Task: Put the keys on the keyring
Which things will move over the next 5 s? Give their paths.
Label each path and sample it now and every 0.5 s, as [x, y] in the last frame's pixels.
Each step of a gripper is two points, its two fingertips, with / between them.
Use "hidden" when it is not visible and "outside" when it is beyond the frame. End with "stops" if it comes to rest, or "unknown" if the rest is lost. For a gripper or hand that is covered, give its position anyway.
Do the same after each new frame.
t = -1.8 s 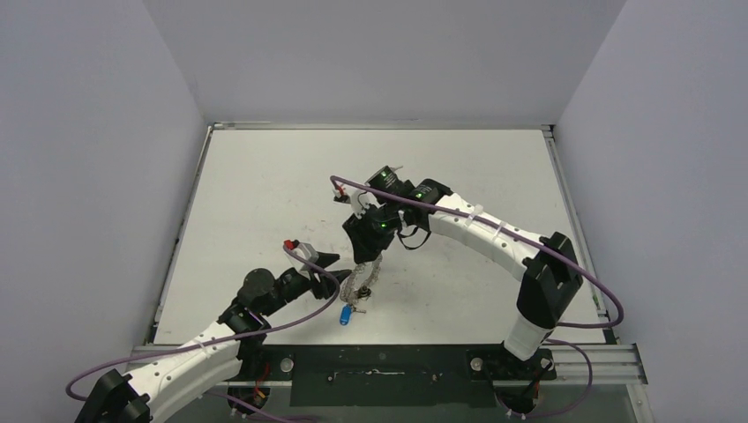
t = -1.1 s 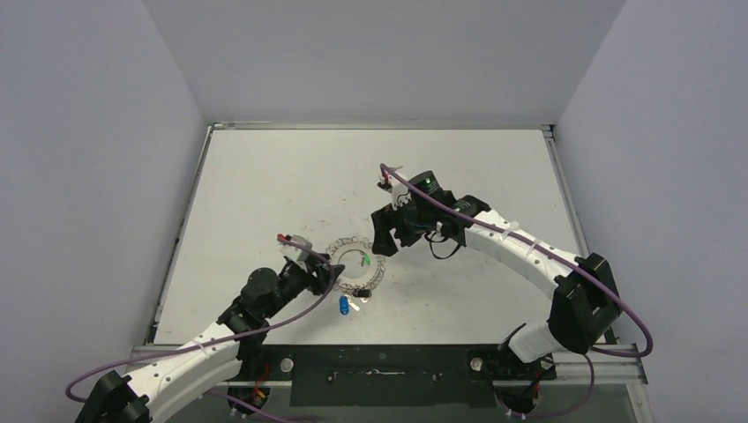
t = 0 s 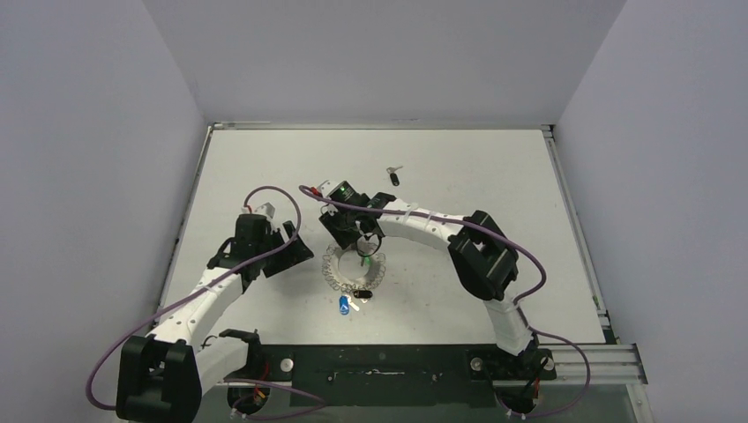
large metal keyring disc: [354, 265] [354, 265] [354, 265] [353, 264] [349, 270] [356, 277] [362, 279] [357, 279] [361, 283] stops
robot's left gripper: [289, 264]/[311, 254] [291, 266]/[313, 255] [291, 265]/[312, 255] [292, 253]/[311, 247] [310, 234]/[324, 244] [339, 247]/[344, 261] [347, 263]/[350, 272] [352, 262]/[355, 270] [348, 256]/[350, 261] [348, 266]/[350, 269] [354, 273]/[355, 277]
robot's right gripper: [340, 242]/[350, 233] [339, 243]/[347, 236] [340, 241]/[343, 239] [341, 241]/[343, 239] [345, 252]/[346, 249] [356, 262]/[356, 259] [356, 263]/[356, 261] stops

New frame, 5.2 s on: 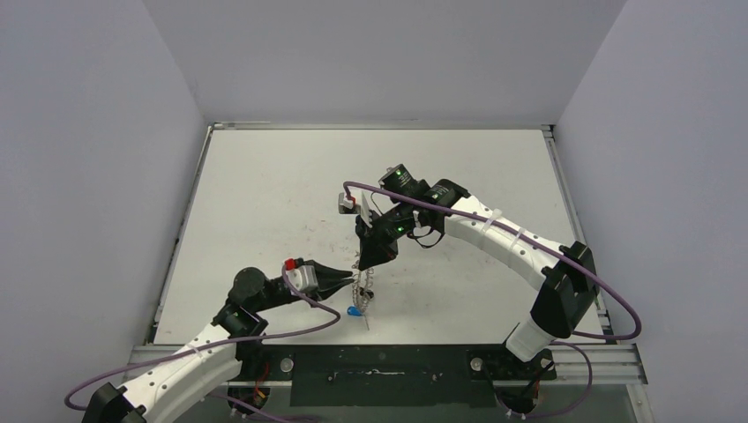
key with blue tag: [356, 313] [356, 312] [351, 321] [360, 322] [362, 322] stops
robot's left gripper: [353, 272]/[354, 278] [352, 261]/[355, 268] [352, 261]/[355, 269] [351, 257]/[354, 265] [347, 250]/[352, 262] [353, 265]/[357, 280] [360, 267]/[362, 279] [364, 272]/[365, 276] stops

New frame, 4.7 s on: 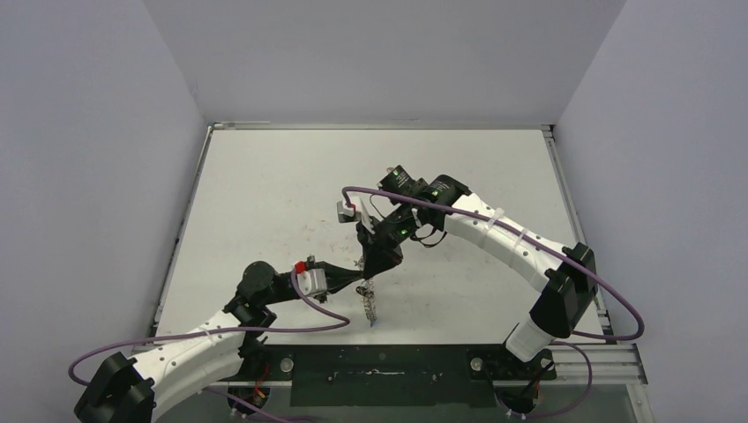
large metal keyring disc: [366, 293] [361, 286] [352, 275] [347, 275] [352, 297] [369, 311] [371, 313] [367, 314] [364, 314] stops
key with blue tag: [372, 320] [361, 322] [365, 308] [359, 305] [357, 327] [367, 349] stops
robot's left gripper: [364, 272]/[365, 274] [358, 269]/[359, 272] [347, 259]/[348, 261] [340, 259]/[342, 261] [343, 270]/[344, 272] [338, 261]/[342, 268] [326, 266]/[340, 270] [324, 298]/[348, 296] [326, 300]/[349, 296] [326, 300]/[351, 296] [316, 297]/[345, 291]
robot's right gripper: [364, 277]/[363, 275] [364, 262]/[368, 234] [374, 242]/[387, 213] [377, 259]/[391, 234] [378, 260]/[393, 235] [379, 256]/[398, 233] [395, 286]/[421, 277] [388, 297]/[405, 297] [373, 280]/[389, 277] [376, 314]/[397, 304] [364, 332]/[379, 326]

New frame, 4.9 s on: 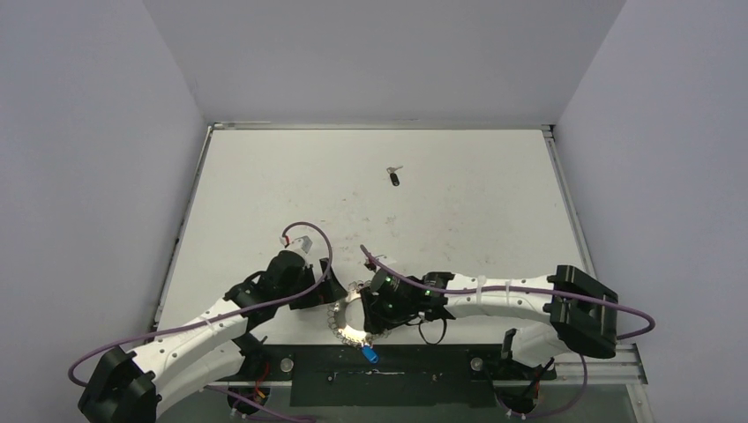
large metal keyring disc: [361, 314] [361, 314] [361, 313] [362, 313] [363, 312] [363, 311] [361, 310] [369, 298] [374, 288] [367, 290] [359, 292]
key with black tag: [359, 289] [359, 289] [359, 289] [359, 289] hidden hidden hidden hidden [383, 318] stops
key with blue tag: [369, 353] [369, 353] [369, 353] [369, 353] hidden hidden [358, 331] [365, 312] [370, 298] [366, 303] [362, 309]
key with green tag: hidden hidden hidden hidden [379, 282] hidden hidden hidden [379, 283] [371, 287] [363, 292]
robot's left gripper: [316, 298]/[345, 292] [318, 298]/[346, 292] [318, 299]/[346, 293] [318, 302]/[346, 297] [318, 303]/[346, 296] [317, 304]/[345, 297] [311, 291]/[339, 287] [324, 261]/[346, 274] [340, 256]/[350, 282] [347, 260]/[353, 280] [353, 271]/[355, 280]
robot's right gripper: [366, 329]/[383, 323] [363, 338]/[373, 334] [365, 334]/[376, 331] [375, 344]/[385, 336] [368, 345]/[380, 334] [373, 340]/[377, 336] [374, 320]/[376, 317] [389, 282]/[391, 279] [379, 276]/[380, 272] [360, 282]/[360, 278] [355, 281]/[356, 278]

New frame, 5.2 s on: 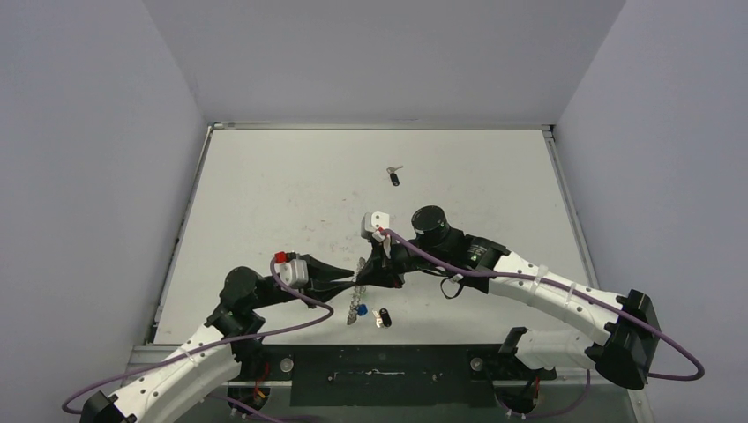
key with green tag: [361, 293] hidden hidden hidden [328, 311] [330, 311] [331, 311] stops
robot's left gripper: [354, 273]/[356, 281] [356, 278]/[356, 281] [349, 275]/[349, 277] [344, 276]/[344, 278] stops
robot's right gripper: [356, 282]/[356, 278] [355, 282]/[355, 279] [348, 275]/[356, 243] [364, 267]/[380, 232] [364, 284]/[370, 250] [358, 289]/[356, 266] [346, 283]/[345, 275] stops

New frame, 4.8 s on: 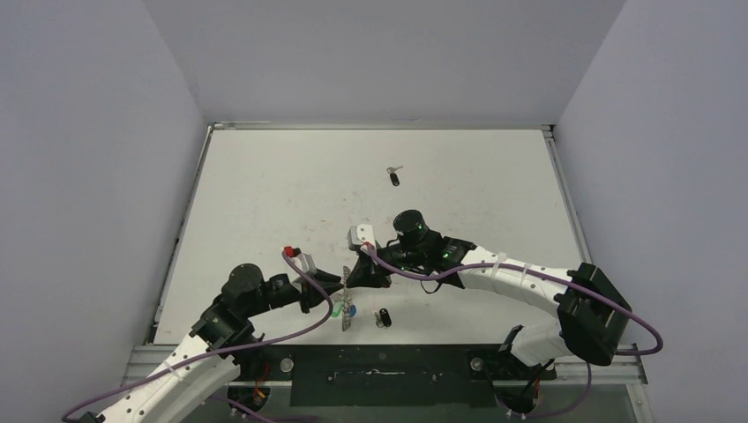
large metal keyring disc: [346, 298] [347, 296] [348, 294] [345, 297] [337, 298] [331, 300] [330, 299] [330, 299] [332, 298] [339, 294] [342, 293]
key with black tag: [383, 318] [383, 318] [383, 318] [382, 318] [382, 318] [382, 318] hidden hidden hidden [386, 282] [382, 264]
robot's left gripper: [341, 278]/[343, 284] [342, 280]/[344, 284] [346, 280]/[347, 282] [342, 284]/[343, 286] [333, 284]/[334, 286] [328, 286]/[329, 288] [326, 285]/[327, 287] [326, 285]/[327, 287] [328, 284]/[329, 286] [340, 279]/[341, 281] [341, 279]/[342, 281]
robot's right gripper: [346, 285]/[346, 282] [346, 284]/[346, 280] [347, 284]/[347, 280] [349, 279]/[355, 240] [373, 265]/[397, 242] [385, 329]/[400, 306] [384, 329]/[391, 315] [384, 323]/[385, 320] [382, 298]/[384, 295] [385, 284]/[387, 283] [395, 278]/[409, 272]

